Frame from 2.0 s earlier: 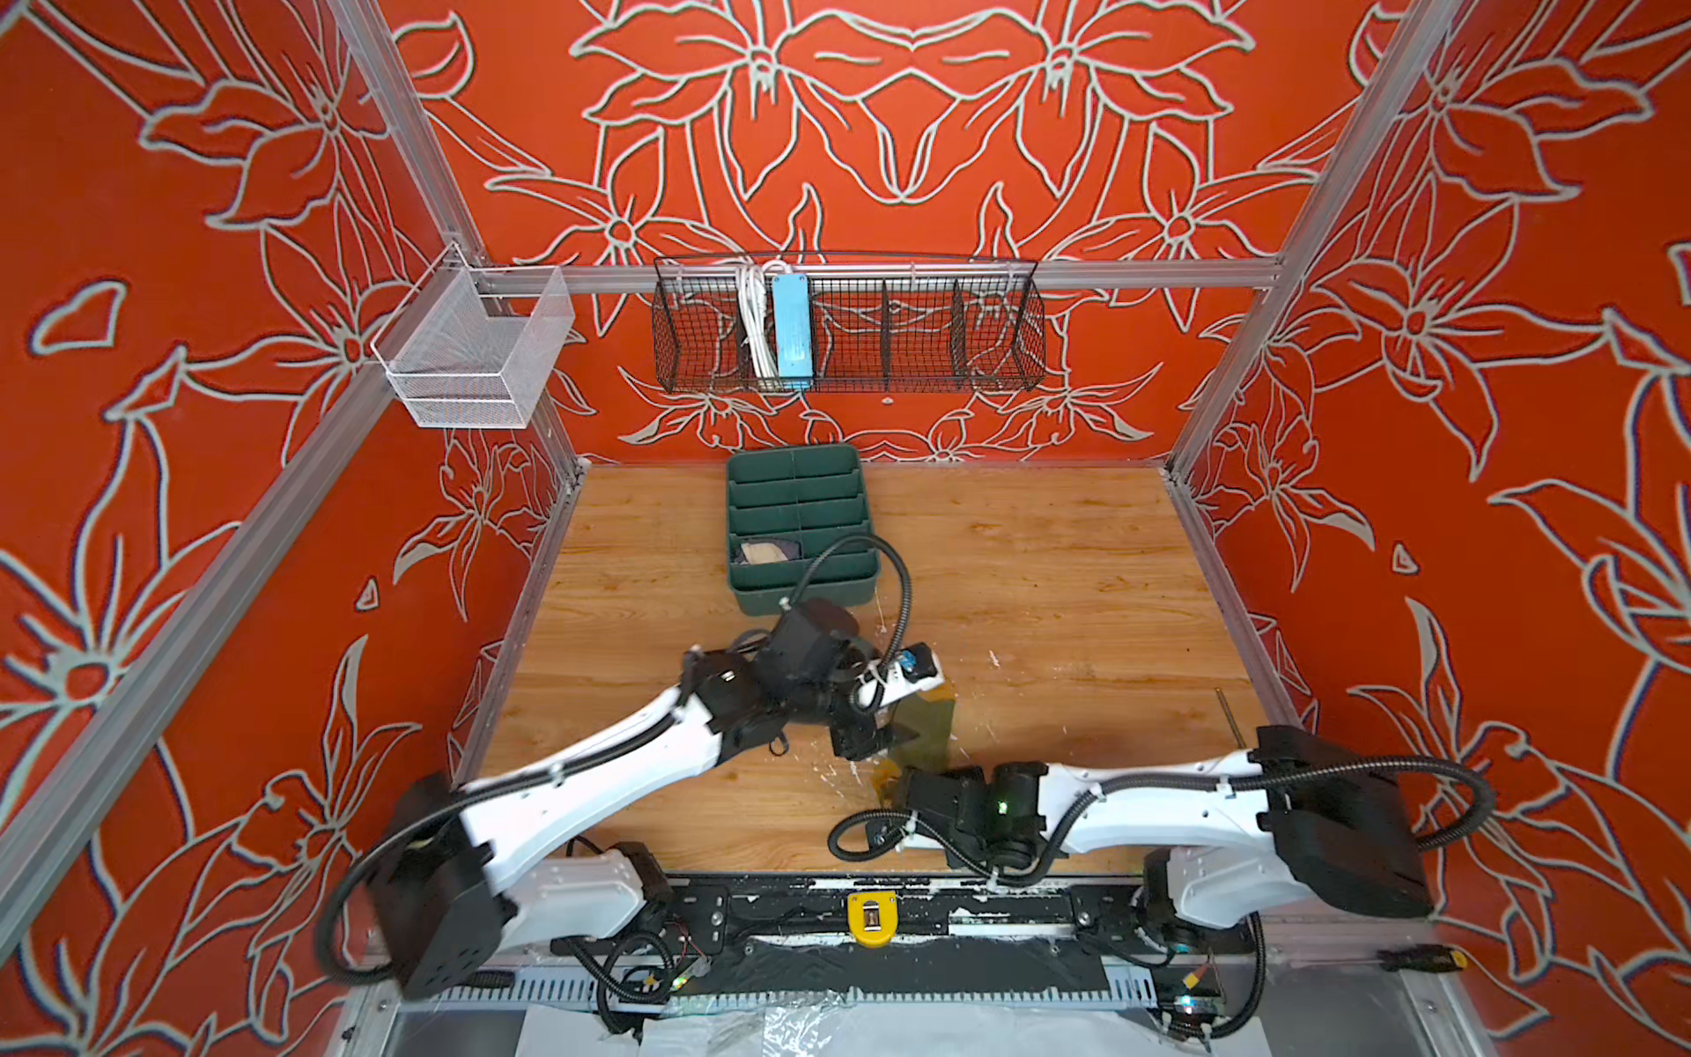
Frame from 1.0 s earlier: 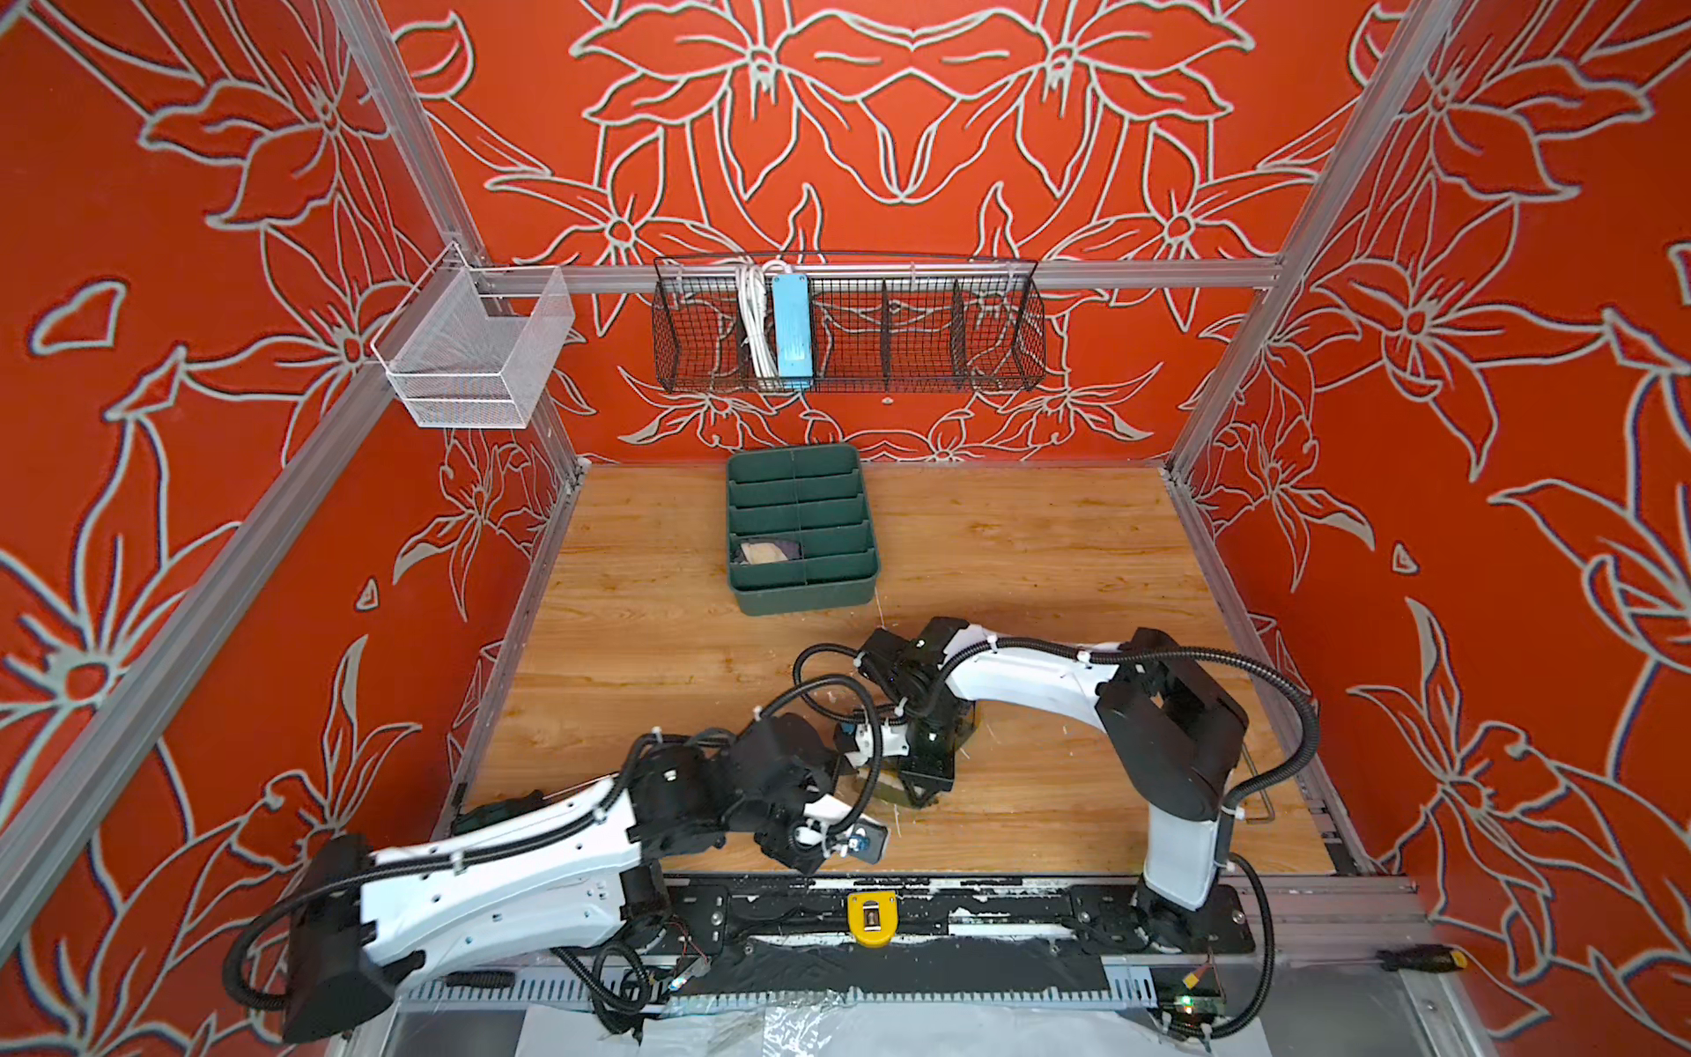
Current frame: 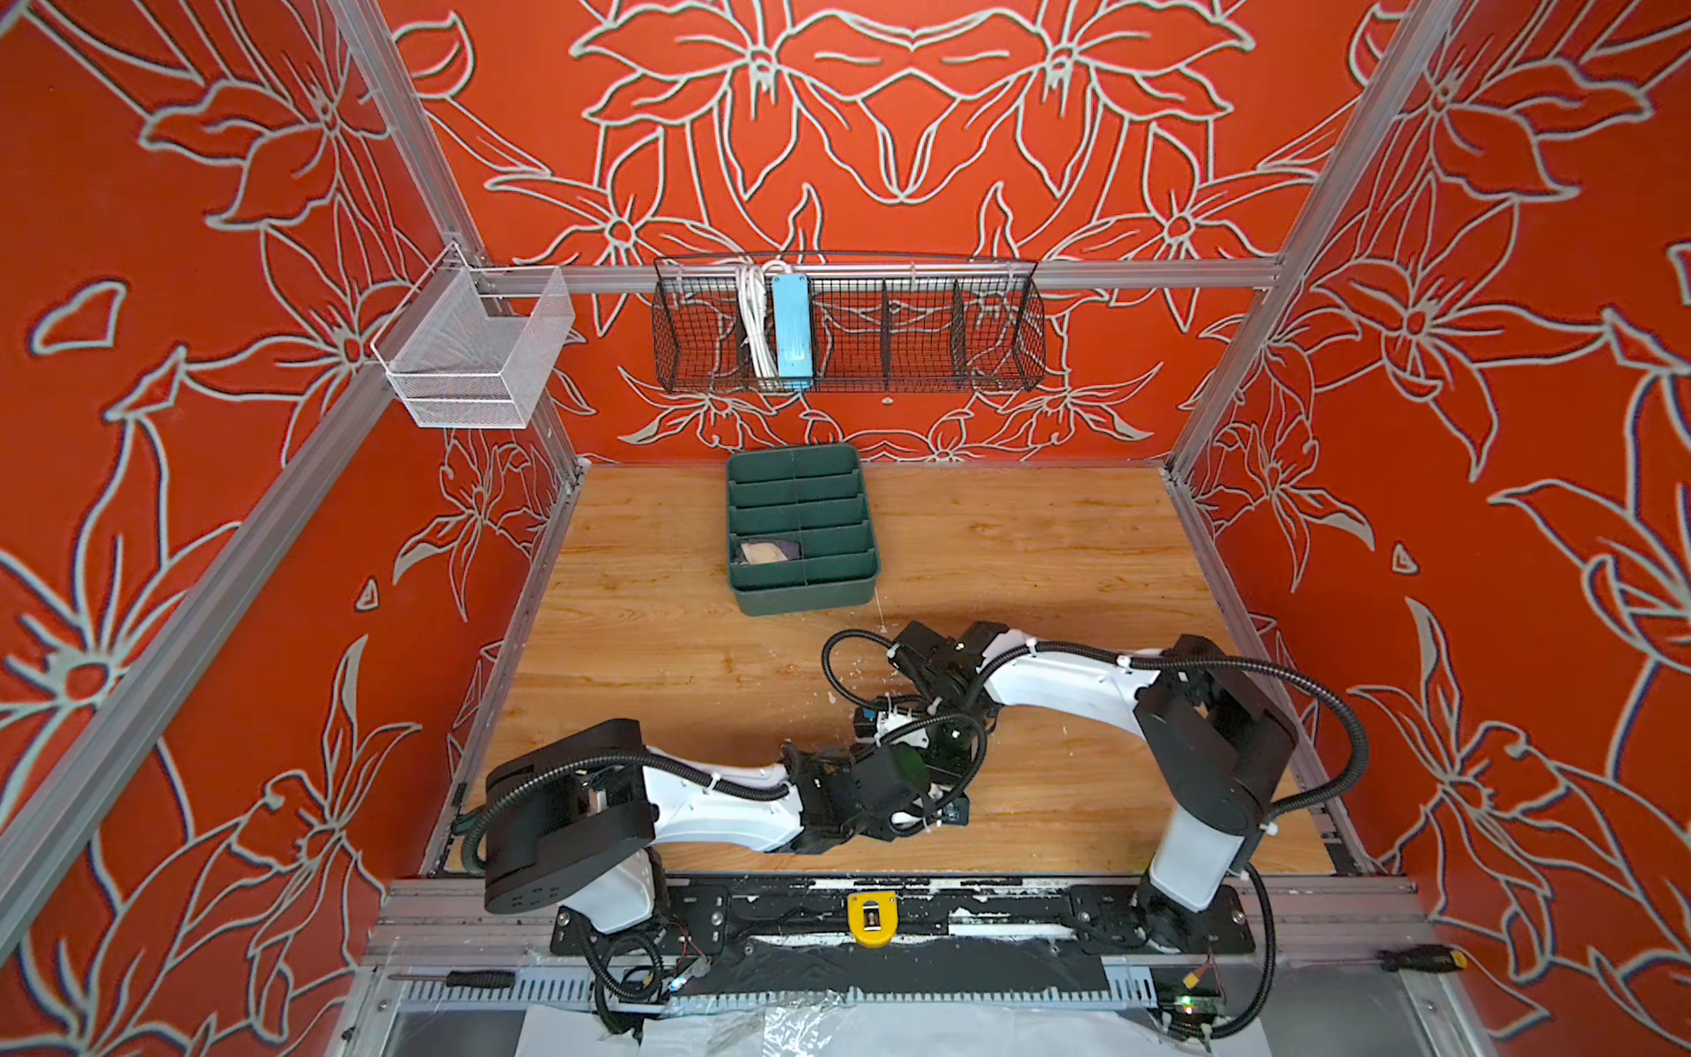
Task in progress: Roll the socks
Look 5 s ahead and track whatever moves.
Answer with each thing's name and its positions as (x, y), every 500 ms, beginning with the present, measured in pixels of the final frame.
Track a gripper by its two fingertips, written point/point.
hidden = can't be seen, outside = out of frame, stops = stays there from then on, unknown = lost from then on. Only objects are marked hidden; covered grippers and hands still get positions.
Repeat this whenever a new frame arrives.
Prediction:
olive green and yellow socks: (917, 764) (941, 758) (963, 729) (962, 769) (972, 774) (967, 772) (965, 768) (962, 764) (952, 756) stops
left gripper: (927, 766)/(914, 780) (954, 758)/(941, 772) (964, 753)/(943, 774) (974, 768)/(958, 782) (985, 769)/(971, 782) (971, 747)/(955, 755) (968, 743)/(952, 751) (962, 740)/(947, 748) (979, 703)/(961, 711) (886, 710)/(843, 730) (911, 740)/(877, 754)
right gripper: (930, 756)/(951, 766) (948, 740)/(967, 753) (1040, 661)/(1061, 696) (1113, 626)/(1119, 687) (1056, 698)/(1054, 754) (978, 760)/(987, 793) (962, 760)/(972, 790) (952, 756)/(962, 785) (951, 763)/(962, 790) (956, 769)/(967, 795) (964, 758)/(977, 783)

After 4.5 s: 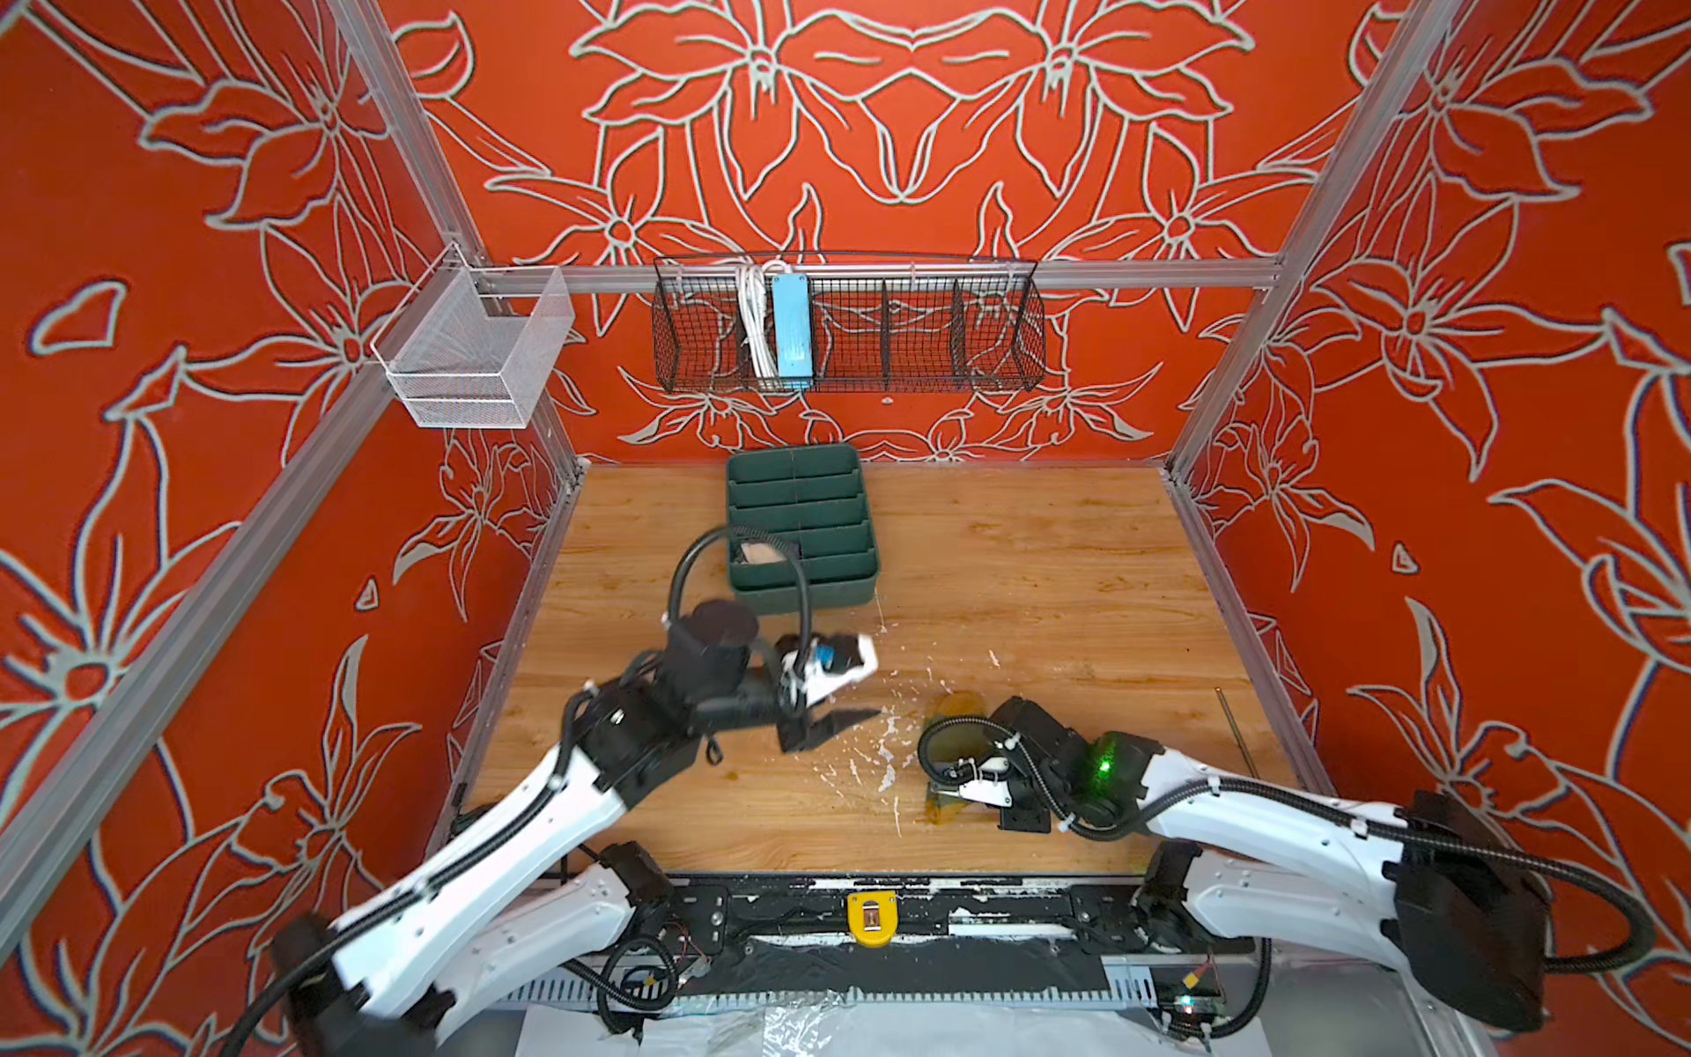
olive green and yellow socks: (951, 753) (957, 744) (963, 734) (967, 732) (971, 738) (936, 712) (951, 748) (954, 780) stops
left gripper: (880, 711)/(835, 732) (913, 742)/(879, 756) (947, 773)/(924, 780) (958, 771)/(935, 776) (980, 763)/(959, 770) (952, 742)/(931, 752) (956, 761)/(937, 771) (955, 785)/(941, 798) (953, 789)/(940, 802) (948, 781)/(935, 795) (943, 774)/(930, 787)
right gripper: (956, 769)/(967, 795) (965, 757)/(978, 782) (973, 745)/(989, 769) (977, 738)/(993, 762) (992, 737)/(1010, 761) (1041, 735)/(1067, 763) (1083, 627)/(1106, 656) (1091, 640)/(1127, 694) (1020, 751)/(1026, 796) (983, 767)/(990, 801) (946, 782)/(954, 806)

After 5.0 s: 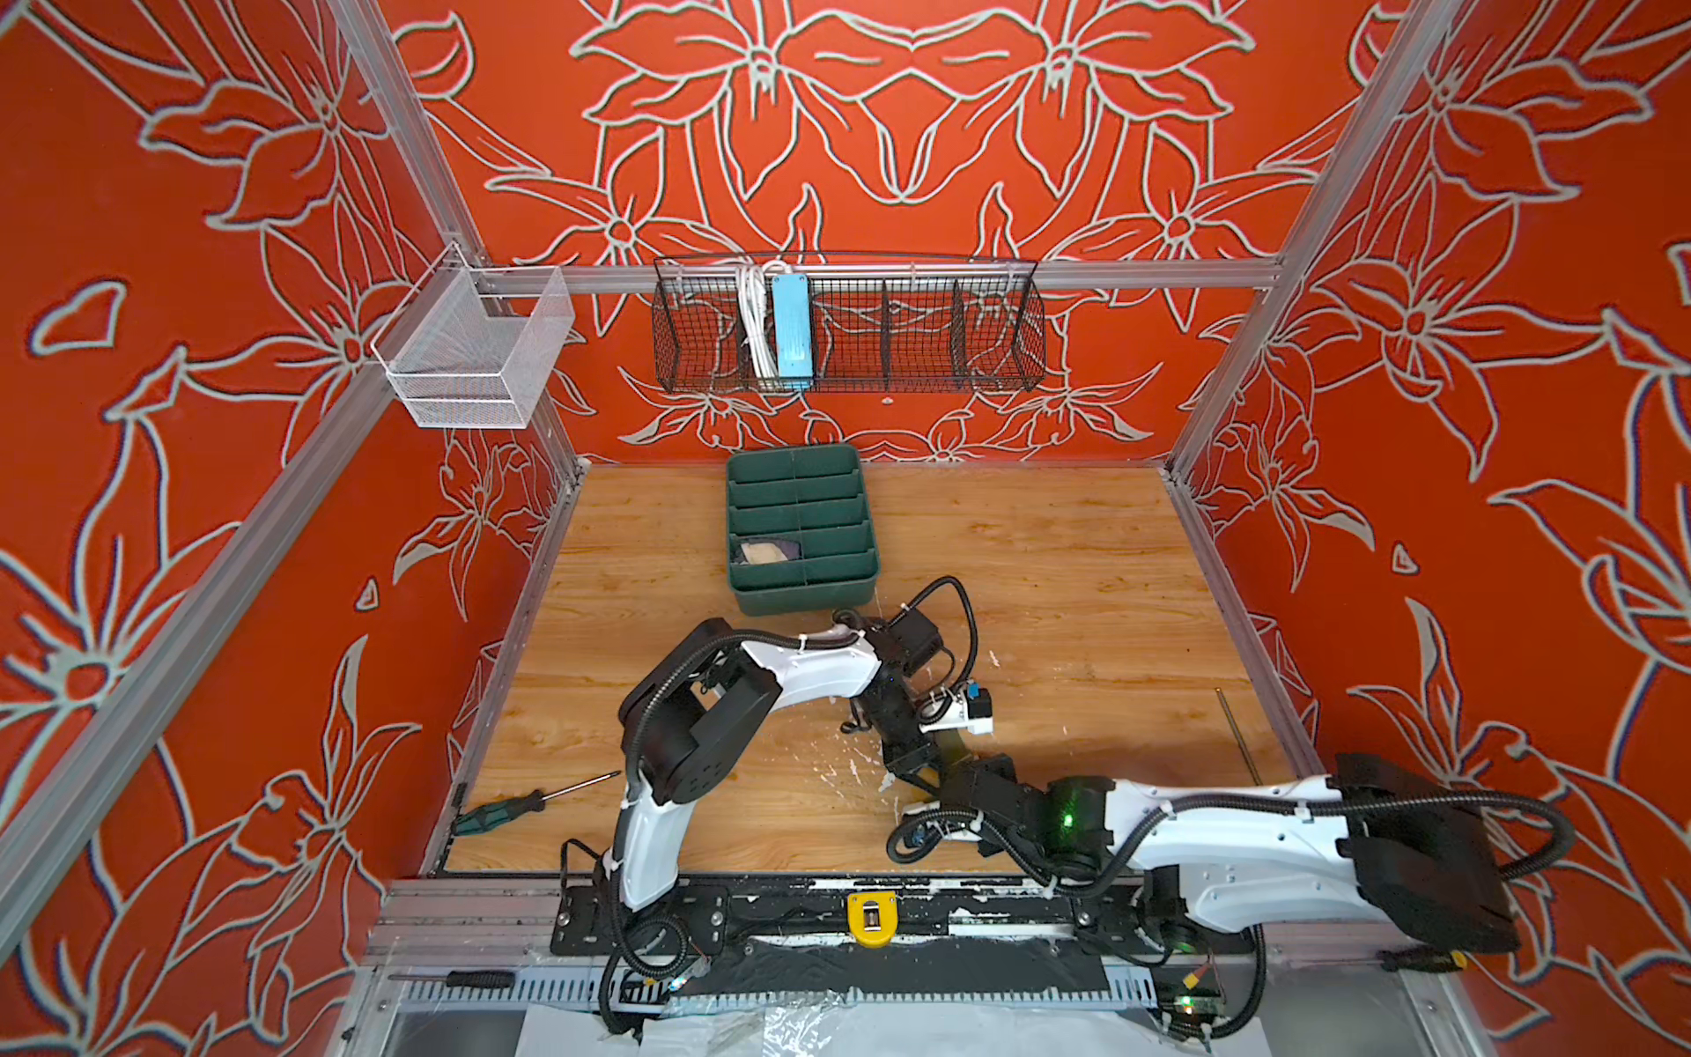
left gripper: (943, 774)/(930, 787) (906, 699)/(883, 727) (869, 624)/(835, 666) (873, 722)/(880, 799) (900, 778)/(864, 779) (910, 780)/(876, 776) (914, 766)/(885, 769) (925, 774)/(893, 774) (930, 772)/(898, 774) (932, 767)/(902, 768) (946, 764)/(921, 773)
right gripper: (946, 782)/(954, 806) (938, 784)/(955, 809) (930, 785)/(956, 811) (933, 783)/(954, 799) (933, 774)/(954, 790) (936, 771)/(957, 787) (938, 766)/(959, 782) (938, 761)/(959, 777) (935, 758)/(956, 772) (970, 748)/(999, 770) (1024, 694)/(1054, 724)

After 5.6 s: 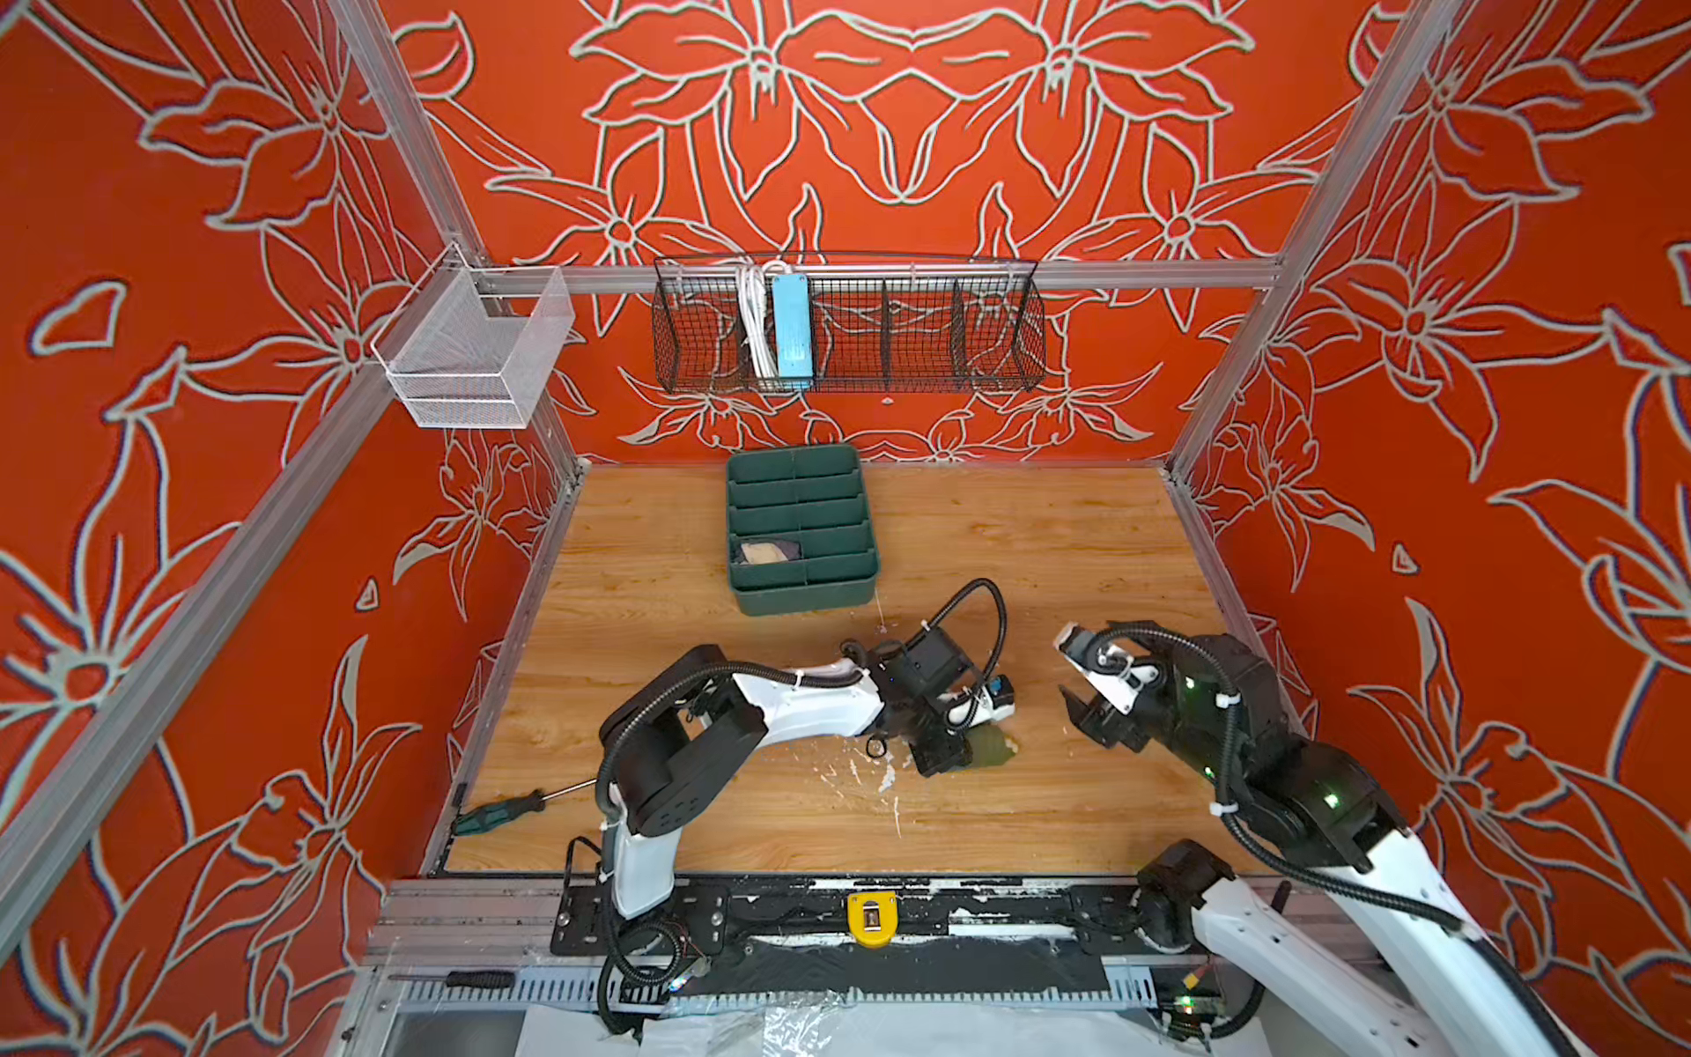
olive green and yellow socks: (980, 745) (978, 743) (972, 745) (967, 745) (954, 758) (943, 787) (924, 791) (913, 789) stops
left gripper: (967, 756)/(948, 769) (975, 750)/(959, 758) (967, 743)/(951, 750) (954, 735)/(938, 745) (927, 758)/(904, 774) (875, 695)/(845, 727) (841, 678)/(832, 740) (856, 717)/(840, 756) (889, 774)/(856, 775) (899, 801)/(863, 796) (906, 782)/(869, 778)
right gripper: (1062, 692)/(1091, 737) (1041, 795)/(1065, 832) (978, 758)/(996, 790) (959, 750)/(975, 780) (956, 764)/(970, 790) (954, 780)/(972, 809) (941, 785)/(961, 810) (929, 787)/(950, 809) (923, 784)/(943, 803) stops

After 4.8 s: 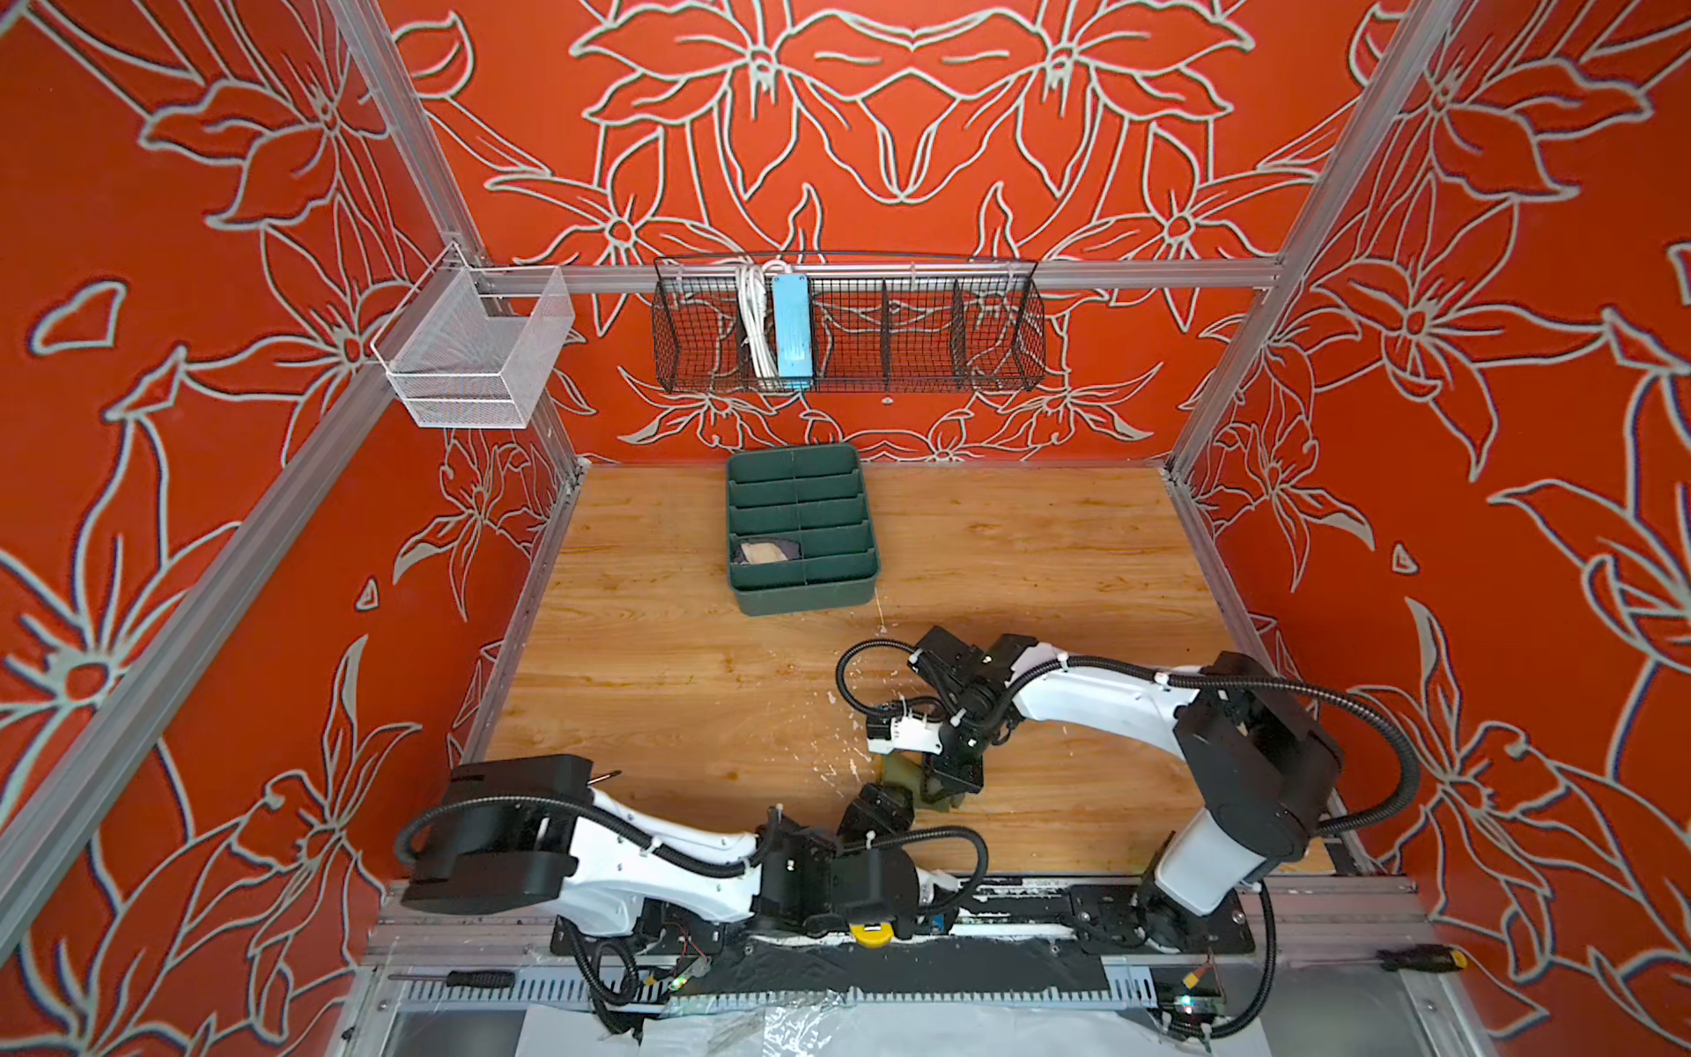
olive green and yellow socks: (909, 780) (909, 780) (906, 782) (912, 787) hidden (951, 790) (957, 796) (960, 801) (951, 801) (938, 800) (924, 798)
left gripper: (906, 790)/(869, 787) (906, 769)/(869, 764) (909, 780)/(872, 780) (920, 783)/(889, 786) (942, 788)/(916, 794) (950, 789)/(930, 801) (962, 795)/(945, 808) (962, 793)/(946, 808) (948, 787)/(931, 800) (925, 783)/(906, 796) (879, 754)/(862, 778)
right gripper: (925, 774)/(941, 795) (925, 774)/(941, 793) (925, 774)/(941, 793) (946, 765)/(967, 782) (1005, 710)/(1038, 736) (1055, 622)/(1076, 665) (1055, 688)/(1069, 738) (995, 786)/(1010, 823) (945, 798)/(959, 824) (931, 795)/(945, 822) (926, 795)/(945, 821)

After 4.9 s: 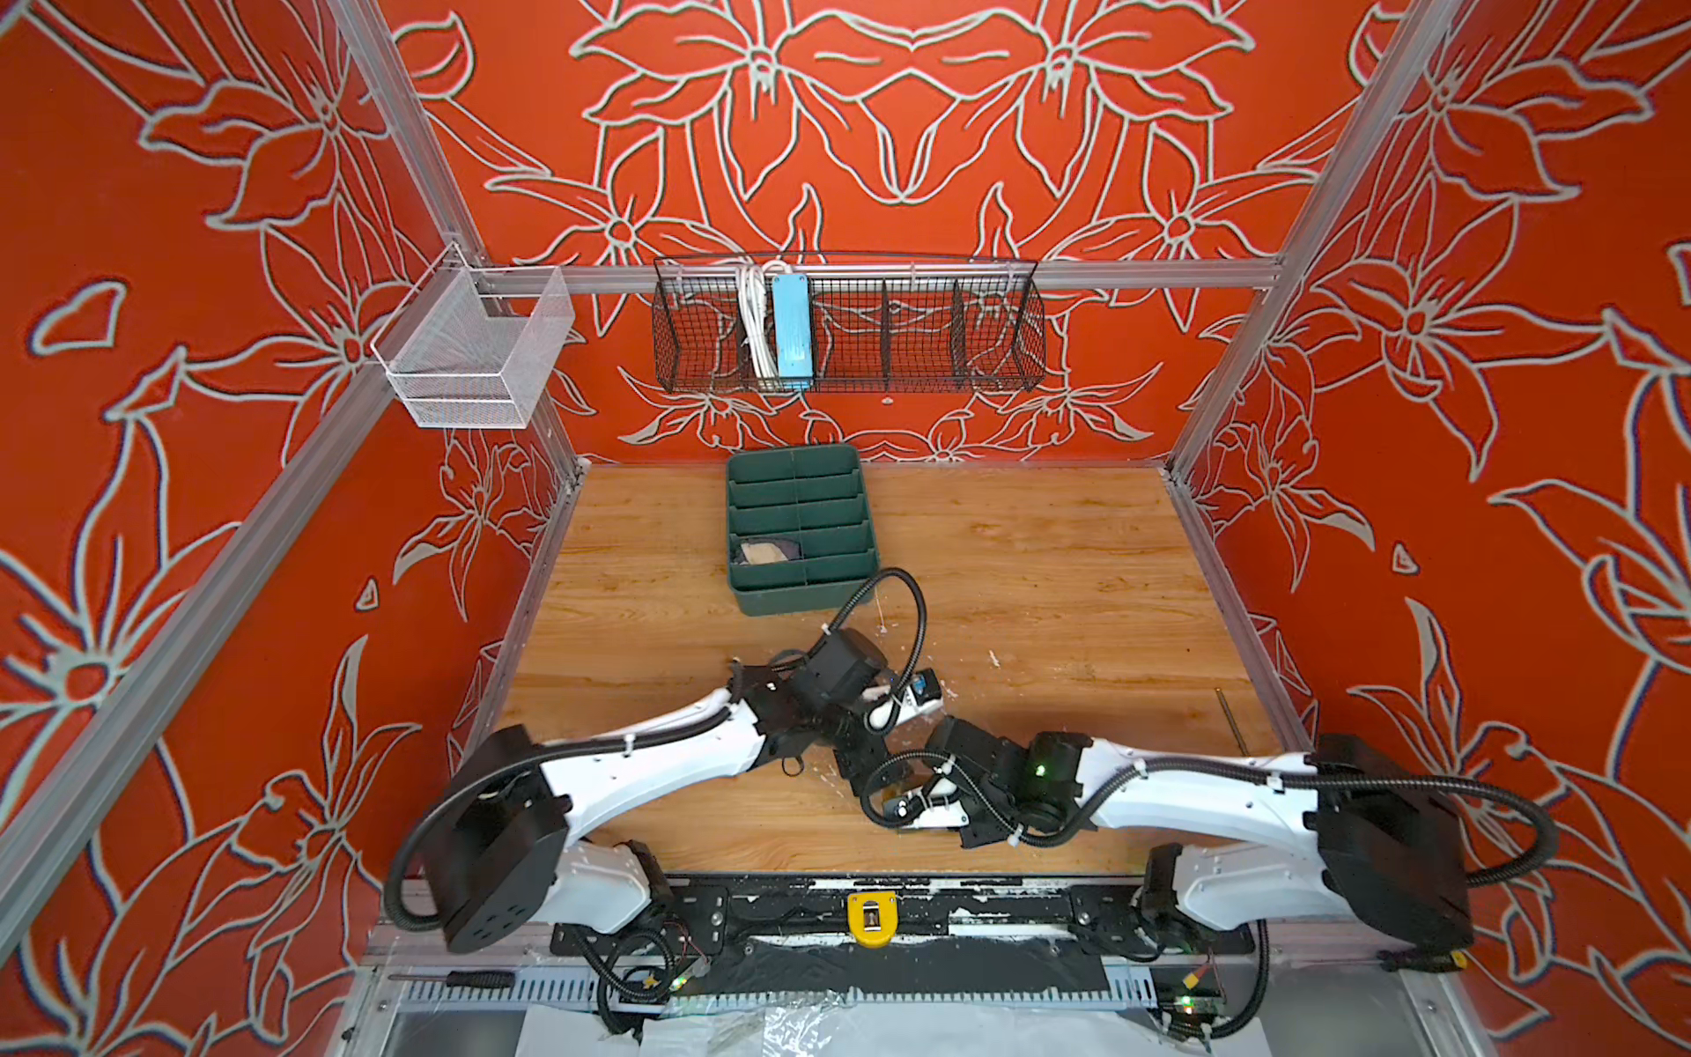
olive green and yellow socks: (925, 798) (920, 798) (909, 781) (915, 777) (924, 775) (926, 774) (927, 774) (917, 661) (878, 554) (863, 529) (855, 537)
left gripper: (893, 774)/(875, 790) (820, 675)/(813, 731) (831, 725)/(820, 778) (889, 755)/(868, 778) (930, 765)/(904, 768) (931, 766)/(906, 770) (921, 759)/(899, 768) (910, 690)/(887, 703) (877, 567)/(857, 580) (863, 540)/(844, 553) (853, 543)/(834, 557)
right gripper: (925, 795)/(943, 822) (931, 793)/(952, 817) (924, 784)/(943, 804) (927, 767)/(947, 783) (932, 753)/(953, 766) (934, 746)/(955, 760) (956, 711)/(979, 732) (1016, 639)/(1039, 682) (1016, 661)/(1039, 706) (1002, 668)/(1026, 711) (992, 669)/(1018, 711)

